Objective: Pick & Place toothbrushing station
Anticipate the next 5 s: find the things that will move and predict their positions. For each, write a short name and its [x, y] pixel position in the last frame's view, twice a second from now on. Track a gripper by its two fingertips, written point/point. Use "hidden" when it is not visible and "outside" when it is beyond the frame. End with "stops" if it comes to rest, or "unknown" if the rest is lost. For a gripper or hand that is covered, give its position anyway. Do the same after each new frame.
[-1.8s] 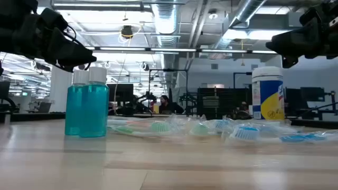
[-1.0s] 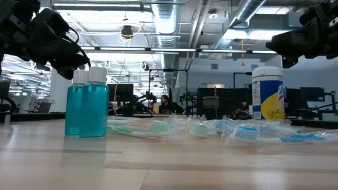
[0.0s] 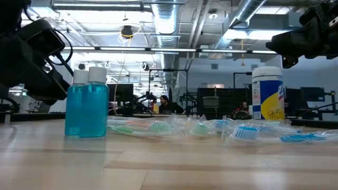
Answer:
small blue mouthwash bottle: [78, 103] [78, 103] [78, 103] [78, 103] [79, 102] [79, 96] [79, 91] [95, 69] [129, 45] [152, 39] [157, 37]
robot's left gripper: [64, 100]/[49, 90] [68, 114]/[54, 105] [79, 117]/[63, 107] [87, 113]/[75, 103] [91, 133]/[81, 127] [86, 136]/[80, 134] [83, 127]/[79, 126] [99, 86]/[97, 83] [130, 59]/[130, 56] [155, 55]/[155, 52] [152, 57]/[152, 54]
robot's right gripper: [271, 41]/[267, 46] [271, 41]/[267, 46] [271, 41]/[267, 46] [271, 41]/[267, 46] [271, 41]/[267, 46] [271, 41]/[267, 46] [271, 38]/[267, 44] [266, 36]/[262, 42] [239, 30]/[237, 35] [203, 24]/[201, 29] [178, 17]/[175, 24]

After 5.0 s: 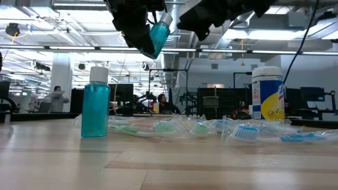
small blue mouthwash bottle: [157, 37] [155, 38] [154, 38] [152, 39] [153, 40] [154, 40] [154, 40] [155, 40] [155, 41] [158, 42] [172, 49]
robot's left gripper: [152, 57]/[152, 54] [149, 59]/[148, 56] [148, 60]/[147, 57] [149, 60]/[148, 58] [150, 60]/[150, 59] [151, 60]/[151, 58] [151, 60]/[151, 58] [151, 59]/[151, 58] [151, 60]/[151, 58] [151, 60]/[151, 57] [148, 47]/[148, 44]
robot's right gripper: [178, 17]/[175, 24] [164, 23]/[161, 30] [162, 21]/[159, 28] [165, 19]/[161, 29] [163, 22]/[160, 32] [157, 26]/[155, 34] [150, 36]/[149, 42] [150, 30]/[149, 34] [153, 33]/[152, 40] [153, 35]/[153, 39] [162, 49]/[162, 52]

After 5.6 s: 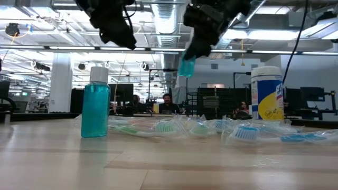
small blue mouthwash bottle: [189, 56] [197, 64] [206, 71] [210, 79] [208, 87] [207, 94] [205, 98] [204, 101] stops
robot's left gripper: [136, 48]/[136, 44] [139, 48]/[140, 43] [141, 46]/[142, 41] [142, 43]/[142, 38] [143, 40]/[143, 35] stops
robot's right gripper: [188, 59]/[188, 61] [203, 64]/[204, 66] [208, 70]/[209, 71] [208, 78]/[209, 78] [206, 80]/[207, 81] [202, 100]/[203, 100] stops

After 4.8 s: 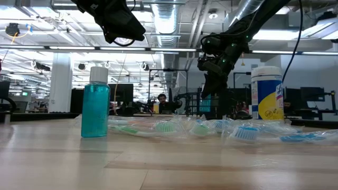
small blue mouthwash bottle: [205, 100] [205, 102] [205, 105] stops
robot's left gripper: [144, 39]/[145, 33] [144, 39]/[145, 33] [144, 39]/[145, 33] [144, 39]/[145, 33] [144, 39]/[145, 33] [137, 39]/[137, 31] [96, 62]/[94, 54] [75, 83]/[70, 74] [66, 101]/[61, 96] [73, 110]/[70, 108] [79, 113]/[72, 108]
robot's right gripper: [202, 98]/[203, 99] [201, 97]/[204, 99] [201, 97]/[204, 99] [201, 93]/[203, 95] [201, 86]/[203, 88] [202, 74]/[203, 77] [205, 74]/[206, 77] stops

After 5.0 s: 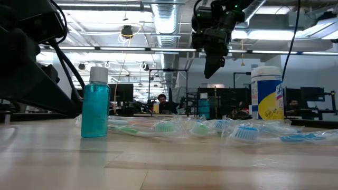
small blue mouthwash bottle: [96, 103] [103, 104] [110, 104] [114, 102] [115, 98] [117, 95] [131, 81] [148, 64] [166, 47] [163, 49] [162, 50]
wrapped green toothbrush: [146, 128] [149, 128] [152, 128] [153, 128] [155, 129] stops
robot's left gripper: [79, 113]/[72, 108] [98, 114]/[96, 110] [97, 118]/[96, 117] [116, 131]/[118, 132] [120, 125]/[121, 126] [120, 123]/[120, 123] [127, 86]/[127, 84] [158, 72]/[159, 70] [169, 63]/[169, 61] [167, 67]/[167, 64] [167, 67]/[167, 65]
robot's right gripper: [206, 75]/[207, 78] [206, 75]/[207, 78] [206, 75]/[206, 78] [205, 75]/[206, 78] [205, 75]/[206, 78] [201, 72]/[202, 76] [189, 52]/[188, 58] [185, 31]/[182, 39] [177, 26]/[175, 35] [169, 40]/[167, 48] [165, 28]/[162, 37]

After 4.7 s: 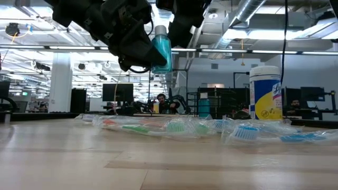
small blue mouthwash bottle: [161, 51] [163, 49] [163, 50] [162, 50] [162, 50] [163, 49] [166, 49] [178, 41] [192, 37] [201, 48] [210, 63]
robot's right gripper: [169, 35]/[167, 44] [165, 26]/[161, 37] [162, 28]/[159, 40] [160, 31]/[157, 42] [157, 45]/[155, 52] [157, 44]/[156, 49] [160, 45]/[158, 50] [172, 33]/[170, 37] [189, 36]/[189, 40] [196, 48]/[196, 51] [208, 66]/[209, 68]

